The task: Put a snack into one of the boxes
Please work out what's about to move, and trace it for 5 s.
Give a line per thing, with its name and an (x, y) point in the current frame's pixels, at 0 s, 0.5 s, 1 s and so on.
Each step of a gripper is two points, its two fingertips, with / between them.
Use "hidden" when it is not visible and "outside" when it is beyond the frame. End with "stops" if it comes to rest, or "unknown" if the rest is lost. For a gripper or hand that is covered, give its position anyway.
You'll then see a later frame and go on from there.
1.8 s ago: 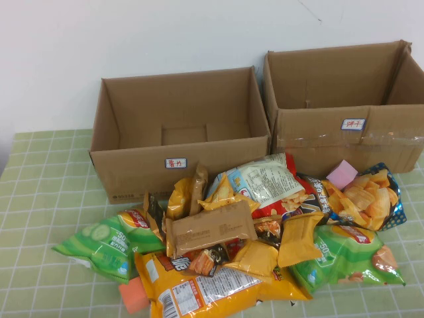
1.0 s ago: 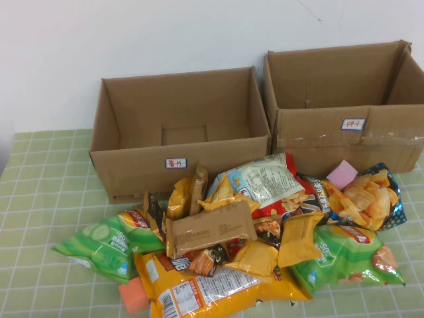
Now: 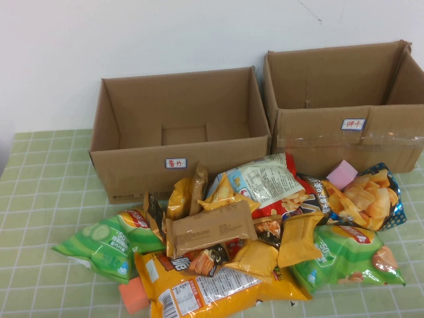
small black and orange snack packet: (155, 217) (155, 217) (155, 217) (155, 217) (155, 217) (155, 217) (154, 217) (154, 216) (153, 212) (173, 142) (277, 72)
robot's left gripper: outside outside outside outside (58, 205)/(58, 205) (122, 196)/(134, 205) (140, 195)/(174, 205) (149, 209)/(178, 216) (157, 214)/(167, 217) (164, 153)/(169, 155) (282, 49)/(287, 49)

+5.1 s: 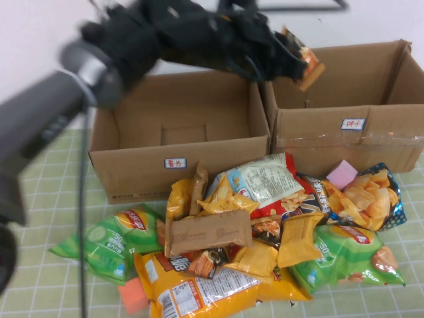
small black and orange snack packet: (301, 58) (296, 74) (292, 83) hidden hidden hidden hidden hidden hidden hidden hidden
green Lay's chip bag: (113, 242) (113, 242) (113, 242) (113, 242) (113, 242) (112, 242) (111, 242) (111, 241) (110, 242) (108, 236) (88, 177)
brown biscuit packet: (209, 233) (209, 233) (209, 233) (209, 233) (209, 233) (209, 233) (209, 233) (209, 233) (209, 233) (209, 235) (222, 242)
brown biscuit packet: (198, 192) (198, 192) (198, 192) (198, 192) (198, 192) (198, 192) (198, 192) (198, 192) (198, 192) (199, 193) (187, 202)
robot's left gripper: (299, 53)/(304, 53) (294, 63)/(299, 63) (283, 80)/(310, 83) (276, 28)/(281, 32) (164, 138)/(164, 139) (115, 246)/(115, 246) (113, 255)/(127, 269) (108, 230)/(143, 258) (100, 236)/(132, 263) (111, 241)/(118, 247) (79, 188)/(89, 195)

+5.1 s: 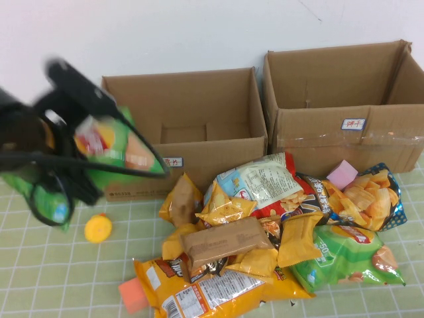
green Lay's chip bag: (83, 162) (128, 148) (173, 134) (191, 129) stops
brown biscuit packet: (184, 204) (173, 211) (162, 217) (158, 220) stops
robot's left gripper: (74, 168)/(85, 176) (147, 57)/(159, 64) (156, 78)/(172, 83) (116, 32)/(129, 36) (57, 119)/(57, 119) outside outside outside outside outside outside

